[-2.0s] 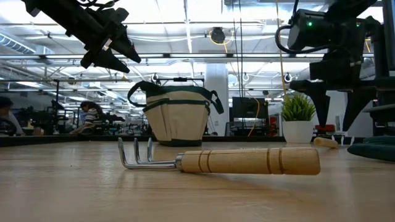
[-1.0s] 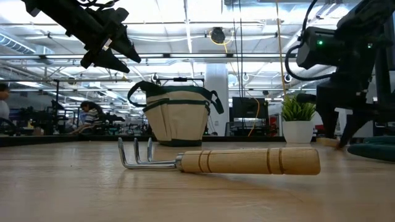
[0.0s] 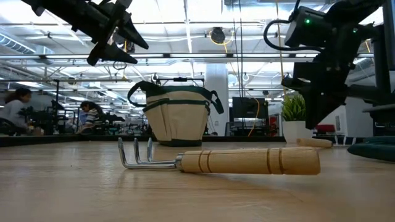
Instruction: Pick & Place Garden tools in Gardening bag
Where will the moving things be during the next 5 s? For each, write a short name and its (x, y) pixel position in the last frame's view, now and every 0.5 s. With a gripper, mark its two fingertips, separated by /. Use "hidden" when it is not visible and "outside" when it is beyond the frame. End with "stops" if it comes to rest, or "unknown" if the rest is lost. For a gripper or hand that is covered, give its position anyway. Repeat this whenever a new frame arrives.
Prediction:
wooden-handled hand cultivator: (325, 142) (325, 142) (320, 139) (310, 134) (301, 129) (279, 87) (252, 29) (242, 2) hidden hidden (204, 5)
robot's left gripper: (139, 61)/(149, 48) (141, 61)/(150, 46) (141, 61)/(150, 46) (141, 60)/(150, 46) (142, 60)/(150, 43) (145, 56)/(152, 37) (152, 35)/(156, 13) (158, 4)/outside (173, 12)/outside (174, 11)/outside outside
robot's right gripper: (308, 127)/(308, 127) (326, 132)/(315, 129) (331, 151)/(318, 147) (324, 151)/(320, 149) (301, 135)/(297, 134) (271, 89)/(267, 91) (239, 15)/(235, 20) outside outside outside (200, 3)/(200, 7)

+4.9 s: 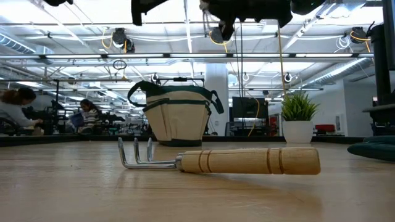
wooden-handled hand cultivator: (206, 5) (198, 6) (199, 8) (199, 10) (194, 14) (186, 20) (178, 26) (173, 43) (168, 60) (170, 70) (170, 71)
robot's left gripper: outside outside (196, 3)/outside (197, 7)/outside (201, 0)/outside (201, 2)/outside (183, 13)/(185, 10) (167, 30)/(169, 29) (170, 50)/(172, 49) (172, 58)/(175, 57) (172, 60)/(175, 59)
robot's right gripper: outside/(202, 1) outside/(195, 2) (196, 2)/(196, 5) (196, 5)/(196, 8) (195, 8)/(195, 11) (195, 8)/(195, 13) (198, 19)/(199, 28) (201, 33)/(204, 40) (211, 52)/(214, 56) (233, 38)/(234, 40) (250, 30)/(250, 30)

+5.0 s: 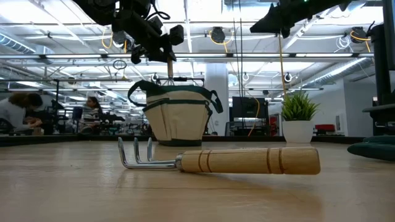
wooden-handled hand cultivator: (170, 71) (177, 59) (174, 68) (175, 83) (178, 89) (178, 94) (178, 96) hidden (177, 100) stops
beige and green gardening bag: (177, 114) (177, 114) (177, 114) (175, 114) (174, 113) (171, 113) stops
robot's left gripper: (172, 60)/(175, 59) (179, 48)/(181, 47) (176, 58)/(179, 57) (175, 72)/(178, 71) (183, 75)/(186, 74) (182, 81)/(185, 80) (181, 82)/(184, 82) (185, 86)/(188, 85) (182, 81)/(192, 78) (178, 66)/(186, 63) (181, 65)/(185, 63)

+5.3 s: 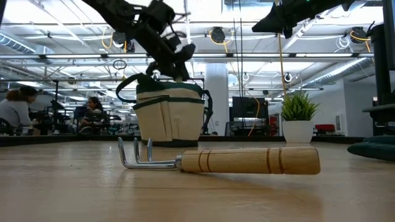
robot's left gripper: (185, 78)/(188, 77) (187, 70)/(191, 68) (181, 74)/(185, 73) (178, 81)/(182, 80) (176, 85)/(180, 84) (177, 61)/(181, 60) (172, 8)/(175, 3) outside outside outside (285, 46)/(295, 33)
robot's right gripper: (252, 30)/(252, 30) (252, 30)/(252, 30) (252, 30)/(252, 30) (252, 30)/(252, 30) (252, 29)/(252, 29) (252, 29)/(252, 29) (252, 29)/(252, 29) (269, 13)/(269, 13) (285, 3)/(285, 3) (301, 14)/(301, 14) (301, 16)/(301, 16)

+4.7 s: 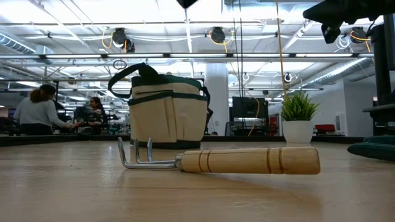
wooden-handled three-prong rake: (221, 160) (221, 160) (221, 160) (221, 160) (221, 160) (216, 160) (203, 162) (195, 133) (201, 12) (195, 7) (188, 3)
robot's left gripper: outside (286, 71)/(297, 60) (283, 89)/(304, 80) (297, 118)/(316, 121) (292, 137)/(306, 147) (295, 171)/(306, 193) (299, 197)/(303, 203) (284, 152)/(288, 154) outside outside outside

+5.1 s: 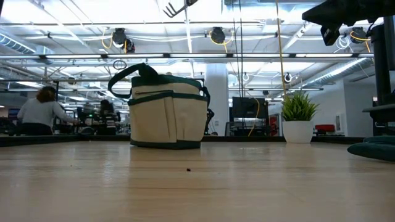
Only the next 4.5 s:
wooden-handled three-prong rake: (187, 2) (182, 30) (172, 50) (175, 54) (168, 54) (167, 54) (172, 54) (178, 57) stops
robot's left gripper: outside (203, 10)/(206, 9) (179, 29)/(182, 27) (186, 33)/(188, 31) (185, 33)/(185, 30) (183, 26)/(182, 24) (190, 28)/(190, 26) (191, 29)/(190, 26) (193, 28)/(192, 25) (193, 15)/(191, 12)

